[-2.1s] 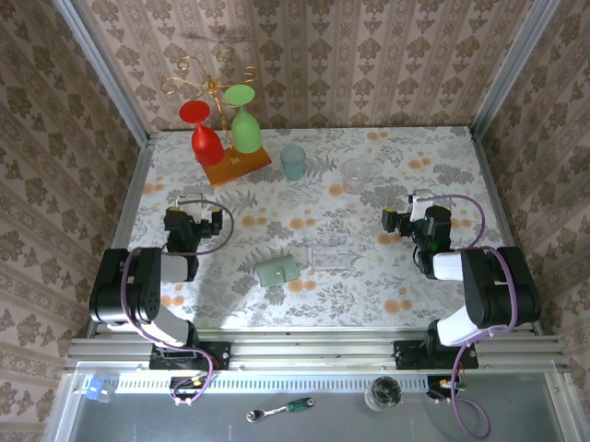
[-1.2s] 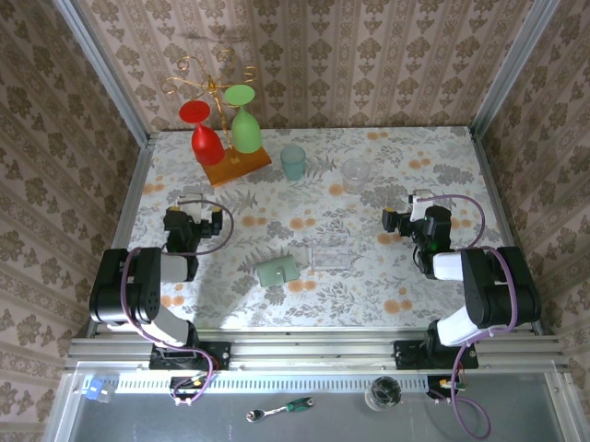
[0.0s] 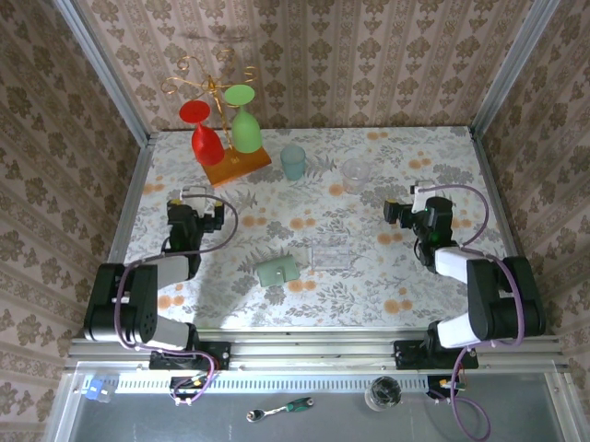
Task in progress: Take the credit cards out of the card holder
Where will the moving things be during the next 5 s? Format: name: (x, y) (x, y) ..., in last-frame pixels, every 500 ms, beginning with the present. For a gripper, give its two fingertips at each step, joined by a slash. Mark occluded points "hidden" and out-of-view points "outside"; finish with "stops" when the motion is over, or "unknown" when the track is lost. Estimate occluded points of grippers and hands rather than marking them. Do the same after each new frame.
clear plastic tray: (330, 251) (330, 251) (330, 251) (330, 251) (330, 251) (330, 251) (329, 250) (328, 246) (318, 224) (321, 202) (319, 203)
robot's left gripper: (183, 200)/(215, 203) (183, 185)/(218, 187) (180, 199)/(215, 199) (178, 204)/(210, 199) (178, 209)/(210, 203) (177, 210)/(210, 204) stops
robot's right gripper: (390, 200)/(421, 198) (379, 197)/(409, 196) (365, 214)/(390, 215) (353, 221)/(368, 222) (346, 233)/(357, 234) (345, 240)/(352, 241) (346, 240)/(350, 241) (346, 236)/(348, 236) (334, 210)/(336, 211) (336, 191)/(338, 191) (335, 191)/(337, 191)

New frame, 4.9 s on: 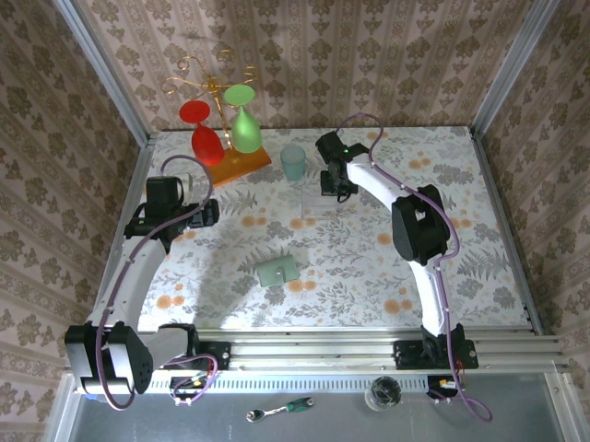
robot's left gripper: (177, 211)/(211, 208) (177, 211)/(211, 209) (177, 211)/(211, 209) (177, 211)/(211, 209) (177, 211)/(211, 209) (177, 211)/(211, 209) (178, 212)/(212, 210) (182, 212)/(216, 211) (224, 220)/(254, 221) (263, 240)/(289, 242) (264, 258)/(291, 259)
robot's right gripper: (335, 191)/(337, 191) (334, 193)/(336, 193) (331, 195)/(334, 195) (330, 197)/(335, 197) (329, 196)/(335, 196) (328, 196)/(333, 196) (326, 193)/(332, 193) (326, 191)/(332, 192) (331, 197)/(339, 198) (335, 222)/(346, 224) (330, 225)/(342, 227)

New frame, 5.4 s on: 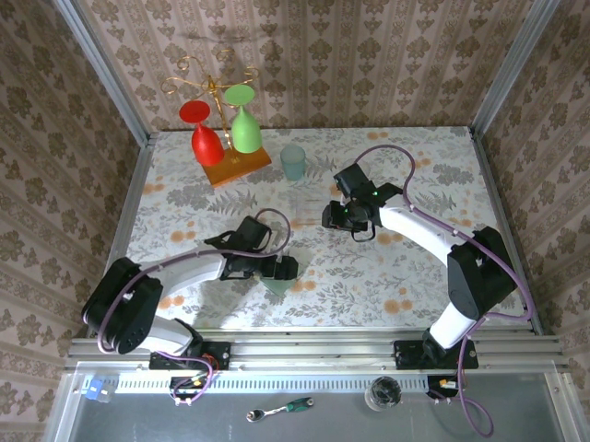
green card holder: (281, 274) (292, 274) (302, 274) (306, 274) (306, 274) (306, 274) (306, 274) (301, 275) (294, 275) stops
robot's left gripper: (268, 270)/(294, 272) (287, 282)/(306, 283) (288, 272)/(306, 270) (265, 272)/(281, 265) (261, 273)/(275, 265) (261, 272)/(275, 264) (262, 273)/(276, 265) (264, 273)/(278, 265) (277, 265)/(281, 263) (286, 270)/(287, 270) (290, 269)/(290, 269)
robot's right gripper: (327, 222)/(339, 224) (326, 226)/(338, 228) (323, 239)/(335, 239) (310, 262)/(321, 259) (304, 270)/(314, 267) (305, 273)/(314, 270) (307, 275)/(314, 272) (310, 273)/(311, 273) (296, 274)/(296, 274) (298, 273)/(298, 273) (304, 269)/(304, 268)

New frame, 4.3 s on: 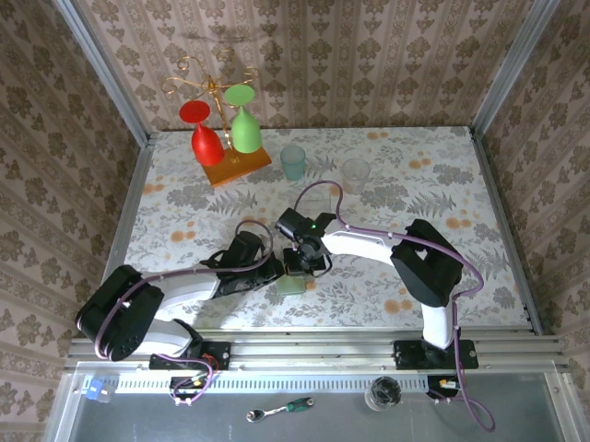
green card holder: (290, 274) (293, 273) (296, 271) (299, 270) (300, 270) (299, 270) (298, 270) (301, 262) (301, 257) (298, 258) (295, 258)
robot's left gripper: (283, 271)/(284, 271) (288, 270)/(288, 270) (293, 267)/(293, 267) (293, 267)/(294, 267) (294, 266)/(296, 265) (292, 266)/(296, 265) (290, 265)/(294, 263) (279, 257)/(284, 254) (270, 256)/(275, 253) (265, 255)/(269, 252) (266, 262)/(268, 262)
robot's right gripper: (295, 274)/(296, 274) (301, 271)/(302, 271) (307, 266)/(308, 265) (319, 262)/(320, 261) (322, 266)/(328, 265) (316, 269)/(322, 268) (313, 268)/(316, 268) (319, 257)/(321, 257) (314, 250)/(315, 250) (295, 248)/(297, 248) (308, 247)/(309, 247)

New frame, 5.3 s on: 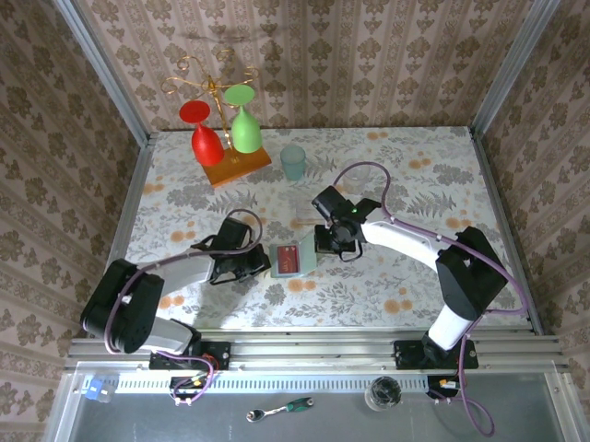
green card holder: (293, 259) (297, 259) (301, 259) (304, 259) (306, 259) (309, 259) stops
red credit card: (288, 259) (290, 259) (292, 259) (294, 259) (296, 258) (298, 258) stops
robot's left gripper: (269, 266)/(269, 266) (273, 261)/(273, 261) (277, 259)/(277, 258) (278, 260)/(279, 260) (282, 260)/(283, 259) (283, 260)/(284, 259) (285, 260)/(286, 260) (283, 263)/(283, 262) (282, 259)/(282, 259) stops
robot's right gripper: (322, 249)/(324, 249) (330, 253)/(331, 253) (333, 252)/(335, 252) (337, 255)/(339, 255) (342, 258)/(344, 258) (345, 256)/(356, 256) (352, 257)/(365, 256) (351, 252)/(364, 251) (348, 244)/(361, 244) (333, 245)/(343, 246) (325, 247)/(334, 248)

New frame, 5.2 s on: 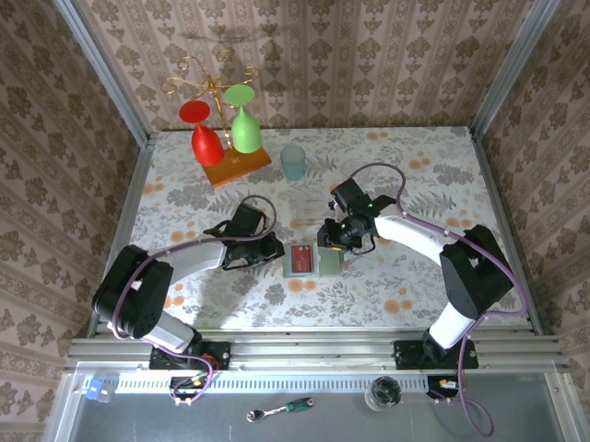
robot's left gripper: (281, 254)/(283, 253) (288, 258)/(292, 256) (286, 259)/(290, 258) (287, 258)/(290, 257) (287, 259)/(290, 258) (287, 259)/(290, 258) (287, 259)/(290, 258) (291, 254)/(292, 253) (294, 257)/(295, 257) stops
robot's right gripper: (320, 244)/(329, 246) (310, 248)/(319, 250) (306, 251)/(315, 254) (304, 255)/(311, 257) (304, 257)/(309, 258) (304, 256)/(310, 257) (308, 255)/(314, 256) (308, 251)/(315, 252) (312, 253)/(319, 255) (313, 256)/(319, 258) (311, 256)/(315, 258)

